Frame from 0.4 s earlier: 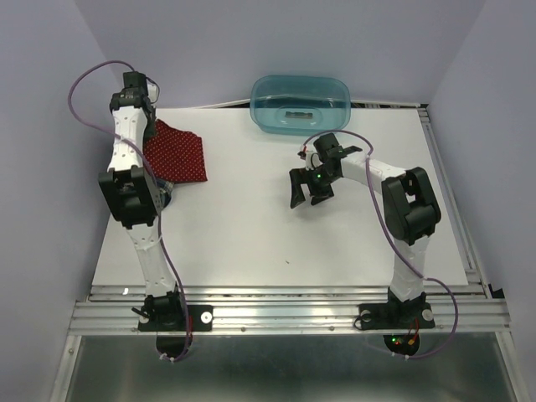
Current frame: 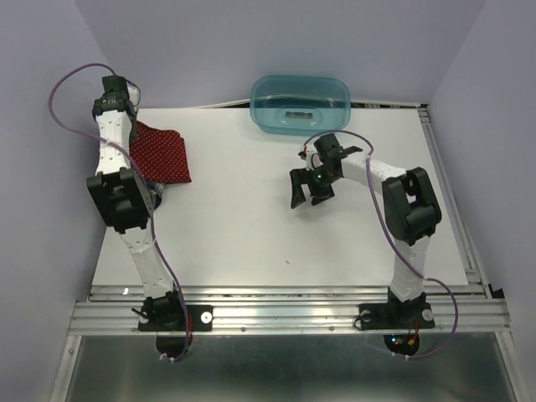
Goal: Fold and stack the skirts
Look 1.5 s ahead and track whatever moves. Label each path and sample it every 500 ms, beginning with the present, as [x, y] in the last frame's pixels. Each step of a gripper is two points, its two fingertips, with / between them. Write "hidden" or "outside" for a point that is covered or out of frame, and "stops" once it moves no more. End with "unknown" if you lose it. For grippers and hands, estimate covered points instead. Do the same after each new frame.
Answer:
robot's left gripper: [122, 144]/[122, 144] [108, 142]/[108, 142] [93, 144]/[109, 147] [104, 110]/[135, 116]
robot's right gripper: [295, 207]/[315, 203] [295, 207]/[315, 203] [295, 207]/[315, 204] [313, 189]/[334, 188]

